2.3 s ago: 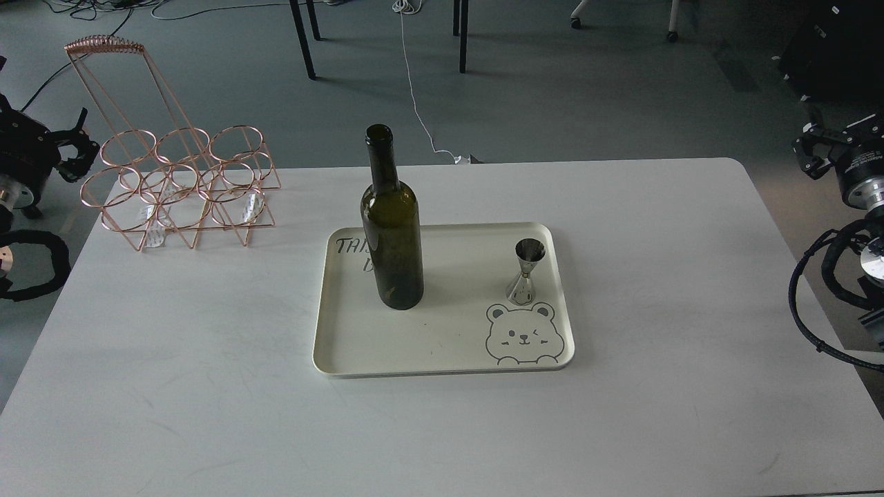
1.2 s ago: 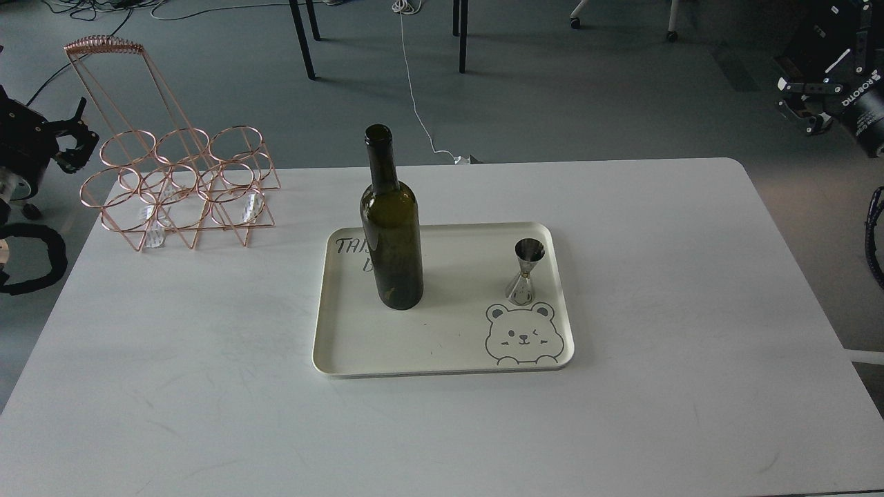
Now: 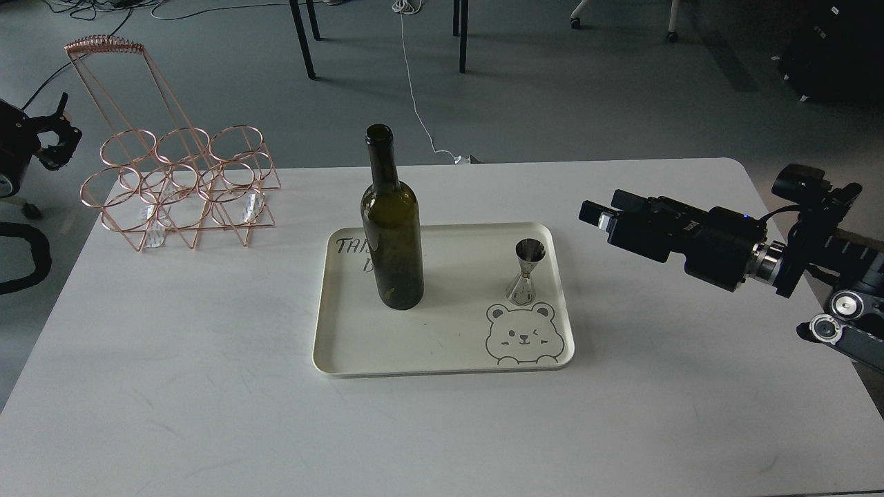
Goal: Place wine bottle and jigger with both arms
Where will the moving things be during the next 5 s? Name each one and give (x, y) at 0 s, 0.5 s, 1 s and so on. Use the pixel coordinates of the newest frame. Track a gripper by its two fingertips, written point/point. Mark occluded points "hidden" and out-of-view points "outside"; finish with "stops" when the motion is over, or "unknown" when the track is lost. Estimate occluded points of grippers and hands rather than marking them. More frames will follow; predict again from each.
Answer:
steel jigger: (525, 271) (525, 270) (525, 270) (523, 268) (522, 268) (520, 269) (517, 269) (557, 252) (639, 222) (680, 223) (683, 237)
robot's right gripper: (583, 221)/(613, 207) (578, 284)/(611, 263) (530, 270)/(559, 251) (522, 264)/(548, 244) (508, 270)/(534, 250) (506, 264)/(525, 249) (509, 265)/(520, 256) (512, 245)/(523, 235) (623, 180)/(637, 171) (685, 212)/(699, 209) (675, 222)/(689, 220)

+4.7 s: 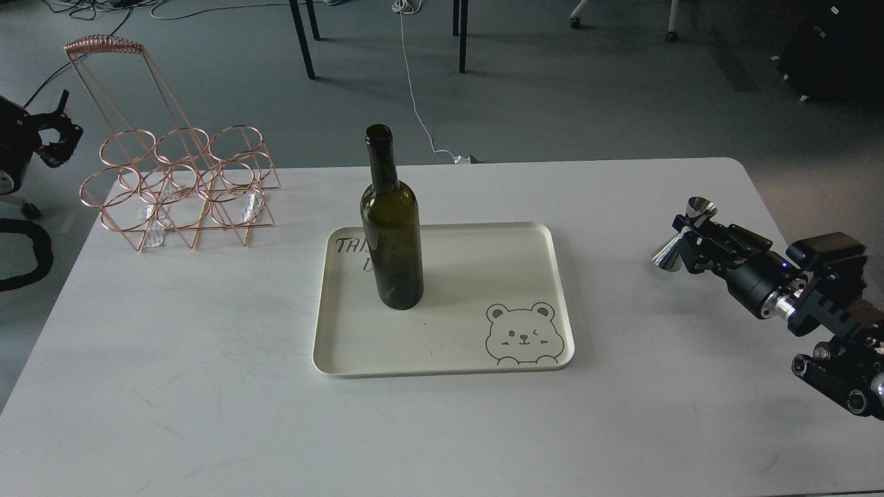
steel jigger: (685, 233) (681, 240) (680, 251) (669, 251) stops
robot's left gripper: outside/(61, 92) outside/(59, 91) outside/(60, 91) outside/(58, 88) outside/(51, 83) outside/(32, 69) outside outside (367, 97)/(324, 71) (410, 162)/(371, 116) (417, 175)/(383, 139)
robot's right gripper: (678, 220)/(693, 217) (674, 226)/(689, 223) (673, 238)/(688, 236) (660, 249)/(677, 245) (683, 261)/(712, 254) (738, 118)/(775, 112) outside/(769, 19) outside/(783, 25) outside/(797, 23) stops

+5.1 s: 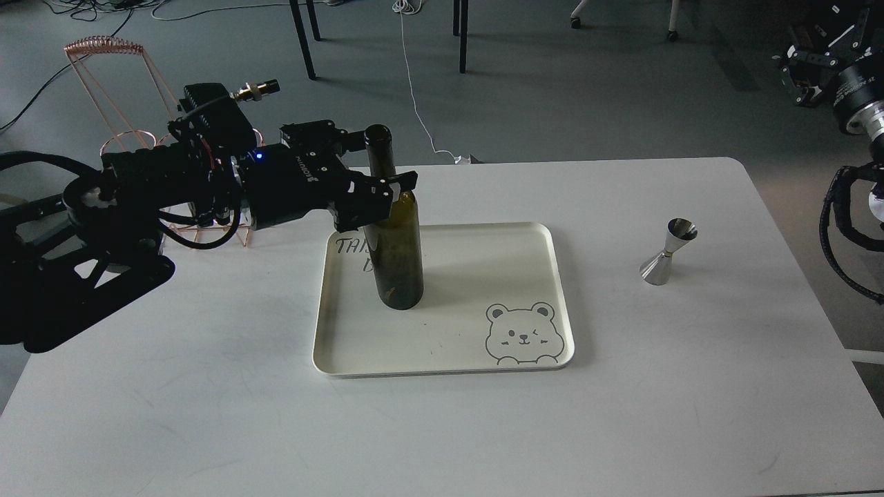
dark green wine bottle: (392, 226) (392, 226) (391, 225) (372, 185) (278, 105) (181, 78) (192, 88) (192, 92) (203, 113) (208, 133) (214, 143)
robot's left gripper: (416, 173)/(383, 139) (409, 170)/(388, 148) (403, 167)/(390, 154) (392, 112)/(378, 97) (243, 2)/outside outside outside (175, 2)/outside (195, 32)/(177, 24) (196, 60)/(178, 53) (202, 72)/(185, 67)

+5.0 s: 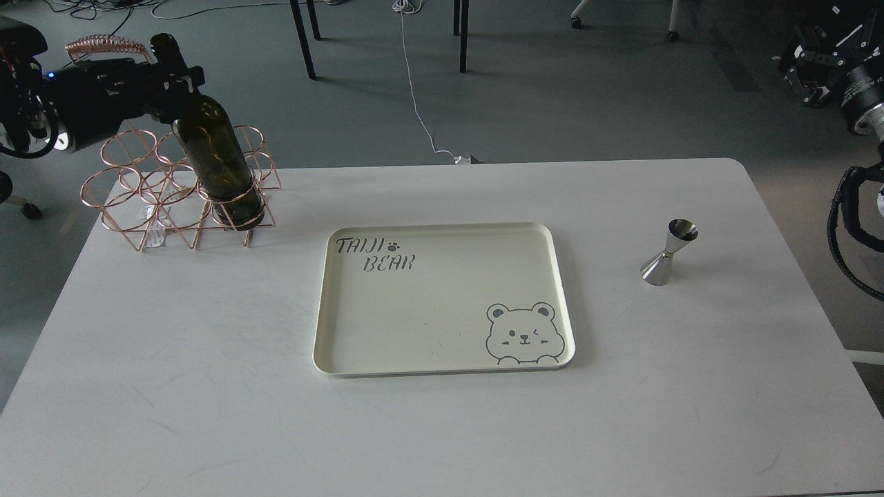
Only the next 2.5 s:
robot's left gripper: (202, 72)/(185, 67) (200, 69)/(183, 63) outside outside outside outside/(13, 97)
robot's right gripper: outside/(805, 23) outside/(806, 25) outside/(805, 27) outside/(841, 16) outside/(850, 54) outside/(841, 86)

